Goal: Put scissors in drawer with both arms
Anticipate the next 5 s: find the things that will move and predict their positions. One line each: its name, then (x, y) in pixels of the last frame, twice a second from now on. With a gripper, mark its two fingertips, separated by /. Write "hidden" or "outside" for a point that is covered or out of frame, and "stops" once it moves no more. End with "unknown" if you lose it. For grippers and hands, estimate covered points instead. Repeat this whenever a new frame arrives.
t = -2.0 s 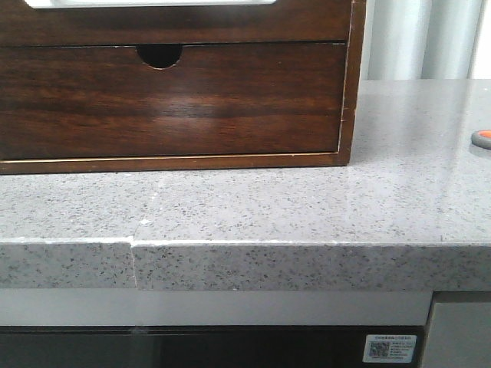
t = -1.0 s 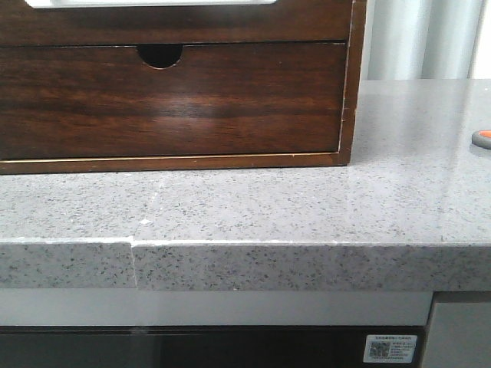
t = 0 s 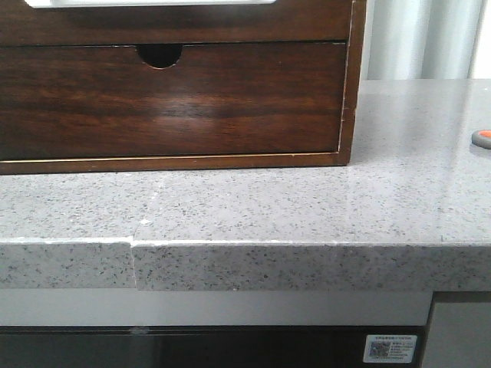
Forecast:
wooden drawer with white handle: (173, 21) (173, 21) (173, 21) (173, 21) (173, 21) (173, 21) (173, 21) (174, 21) (175, 20) (179, 23) (188, 26)
left gripper: outside outside outside outside outside outside (59, 32)/(53, 21) (87, 22)/(82, 13) (92, 9)/(87, 4) (79, 7)/(75, 1) (52, 8)/(46, 2)

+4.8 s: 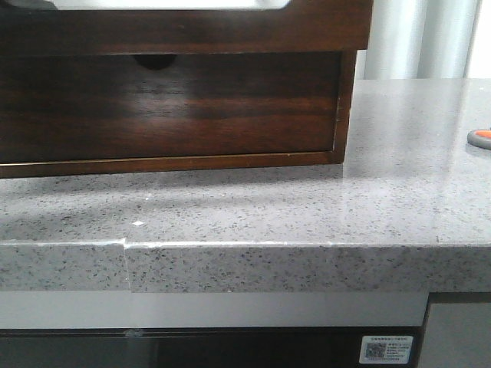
wooden drawer with white handle: (184, 27) (194, 25) (206, 29) (217, 32) (218, 41) (219, 46) stops
gray and orange scissors: (483, 139) (483, 139) (483, 139) (483, 139) (483, 139) (483, 139) (483, 139) (483, 139) (483, 139) (483, 108) (484, 78)
left gripper: (58, 11)/(53, 3) (42, 4)/(37, 0) outside outside outside outside outside outside outside outside outside

